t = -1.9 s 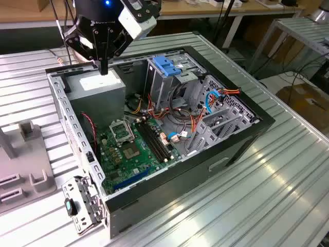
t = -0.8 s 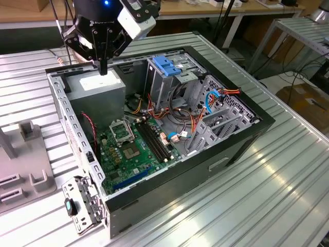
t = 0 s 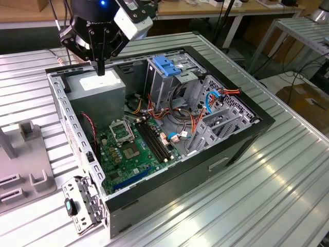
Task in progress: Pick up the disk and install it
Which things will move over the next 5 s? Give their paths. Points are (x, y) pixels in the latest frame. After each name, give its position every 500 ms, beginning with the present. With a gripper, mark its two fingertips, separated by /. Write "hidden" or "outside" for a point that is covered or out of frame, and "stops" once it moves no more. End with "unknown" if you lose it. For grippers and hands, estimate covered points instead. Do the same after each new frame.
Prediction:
gripper: (101, 74)/(101, 74) (100, 74)/(100, 75) (100, 75)/(100, 75) (100, 75)/(99, 75) (98, 75)/(98, 75) (96, 76)/(96, 76) (94, 76)/(94, 76) (91, 77)/(91, 77) (87, 78)/(87, 78) (83, 79)/(83, 79) (78, 80)/(78, 80)

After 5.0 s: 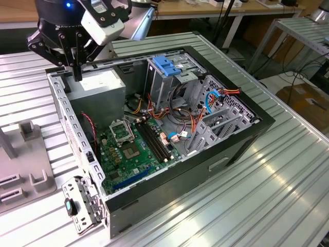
gripper: (78, 80)/(78, 80) (75, 81)/(75, 81) (72, 81)/(71, 81) (69, 82)/(68, 82) (64, 83)/(64, 83) (61, 84)/(60, 84) (57, 85)/(56, 85) (52, 86)/(51, 86) (47, 87)/(46, 87) (40, 89)/(39, 89) (34, 90)/(34, 90)

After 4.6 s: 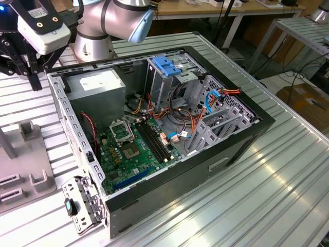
gripper: (38, 89)/(38, 89) (33, 91)/(33, 91) (28, 92)/(27, 92) (21, 94)/(21, 94) (13, 96)/(13, 96) (3, 98)/(3, 98) outside outside outside outside outside

